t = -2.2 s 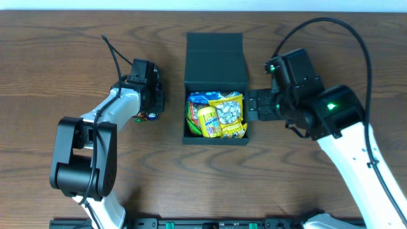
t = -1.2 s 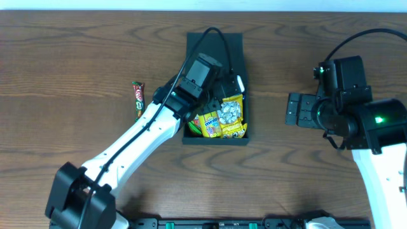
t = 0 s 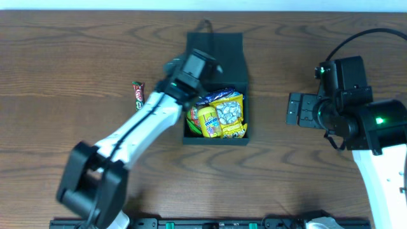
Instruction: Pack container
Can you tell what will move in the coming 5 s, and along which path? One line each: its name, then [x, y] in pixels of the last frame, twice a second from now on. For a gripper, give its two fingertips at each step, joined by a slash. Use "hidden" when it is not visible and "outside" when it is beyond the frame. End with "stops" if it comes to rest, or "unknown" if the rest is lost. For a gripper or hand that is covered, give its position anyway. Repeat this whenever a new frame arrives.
red and green candy bar: [139, 102] [139, 102] [139, 102] [139, 102] [139, 102] [139, 103] [172, 100] [193, 105] [192, 112] stops
left gripper: [178, 71]/[205, 90] [119, 90]/[143, 90] [128, 99]/[150, 99] [131, 102]/[151, 102] [135, 102]/[146, 102] [135, 104]/[146, 104] [166, 102]/[178, 104] [186, 105]/[203, 108] [177, 102]/[197, 105] [159, 92]/[182, 96] [162, 82]/[168, 85]
right gripper: [290, 109]/[320, 111] [288, 110]/[319, 112] [287, 108]/[318, 111] [287, 107]/[318, 110] [287, 107]/[318, 110] [287, 107]/[318, 110] [297, 108]/[326, 112] [303, 109]/[332, 114] [305, 107]/[331, 112] [303, 105]/[321, 108] [264, 97]/[268, 95]

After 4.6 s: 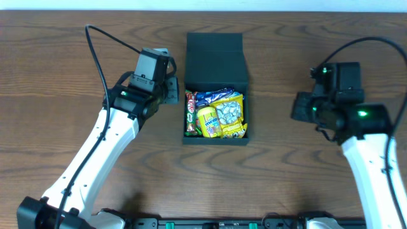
dark green box with hinged lid: [216, 89] [216, 89] [216, 90] [216, 87] [215, 101] [214, 114] stops
left gripper: [153, 88]/[176, 92] [165, 80]/[167, 83] [175, 73]/[176, 76] [179, 62]/[180, 65] [174, 64]/[175, 67] [151, 129]/[162, 129] [132, 193]/[155, 195] [134, 201]/[163, 213] [132, 186]/[162, 199] [130, 145]/[162, 160] [135, 144]/[165, 160]
right gripper: [295, 106]/[309, 108] [256, 95]/[258, 92] [250, 84]/[252, 81] [251, 72]/[252, 65] [256, 70]/[257, 63] [267, 137]/[281, 139] [280, 205]/[307, 209] [287, 207]/[312, 207] stops

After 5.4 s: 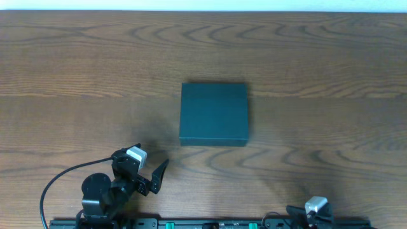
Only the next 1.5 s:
right gripper: [287, 207]/[312, 207] [274, 188]/[304, 175] [264, 172]/[296, 151] [259, 172]/[288, 156]

